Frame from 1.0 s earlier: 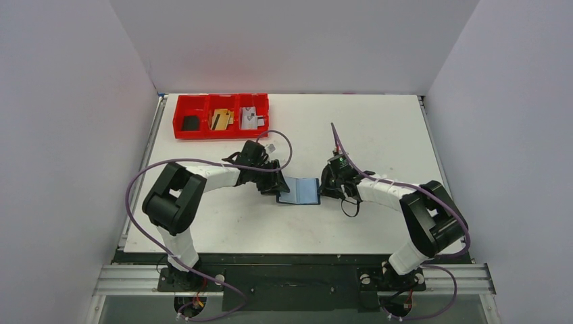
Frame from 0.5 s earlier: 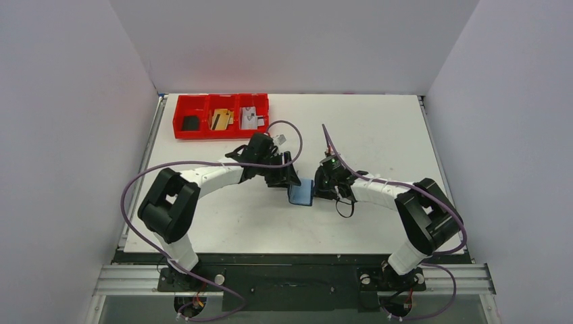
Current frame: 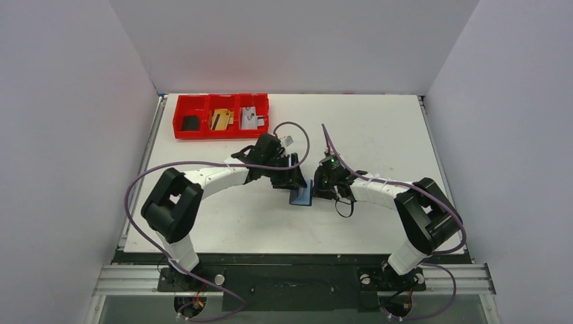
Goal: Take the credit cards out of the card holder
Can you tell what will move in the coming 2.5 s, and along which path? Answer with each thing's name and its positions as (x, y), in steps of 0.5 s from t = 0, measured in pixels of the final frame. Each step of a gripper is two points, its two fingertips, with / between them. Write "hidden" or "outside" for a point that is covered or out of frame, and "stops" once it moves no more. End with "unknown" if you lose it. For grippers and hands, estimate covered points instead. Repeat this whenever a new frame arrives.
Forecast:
robot's left gripper: (296, 188)/(306, 186) (299, 193)/(311, 190) (299, 191)/(311, 187) (301, 180)/(313, 177) (286, 155)/(299, 153) (252, 150)/(266, 148)
robot's right gripper: (311, 194)/(313, 194) (311, 194)/(313, 194) (313, 191)/(320, 193) (318, 178)/(329, 182) (323, 164)/(336, 169) (325, 157)/(339, 163)

